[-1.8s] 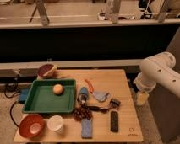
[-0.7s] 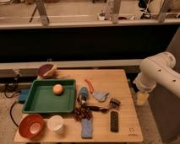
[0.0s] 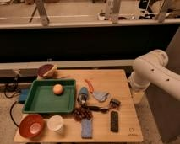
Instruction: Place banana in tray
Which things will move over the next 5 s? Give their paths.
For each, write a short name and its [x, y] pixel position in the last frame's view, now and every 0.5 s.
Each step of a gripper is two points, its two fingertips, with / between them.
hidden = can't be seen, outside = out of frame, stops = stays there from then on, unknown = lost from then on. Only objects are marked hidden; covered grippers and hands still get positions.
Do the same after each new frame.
robot's right gripper: [135, 102]/[128, 81] [132, 99]/[124, 79] [128, 96]/[118, 76] [120, 91]/[110, 72] [115, 88]/[104, 70] [106, 84]/[95, 67] [98, 82]/[87, 66] [91, 79]/[79, 64] [86, 79]/[73, 64] [82, 78]/[69, 64] [79, 77]/[65, 64]

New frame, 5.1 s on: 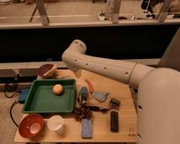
robot's right gripper: [78, 76]/[65, 64] [76, 75]/[62, 63] [73, 74]/[59, 63] [69, 74]/[55, 63] [67, 73]/[52, 62] [66, 73]/[51, 63] [64, 74]/[50, 64] [62, 75]/[50, 66] [60, 75]/[52, 69] [58, 75]/[55, 73] [57, 77]/[53, 74]

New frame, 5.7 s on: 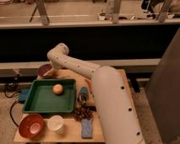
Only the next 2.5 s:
robot's right gripper: [61, 74]/[48, 64] [62, 73]/[49, 62] [63, 72]/[51, 62] [61, 71]/[48, 61] [58, 69]/[46, 60] [56, 68]/[45, 61]

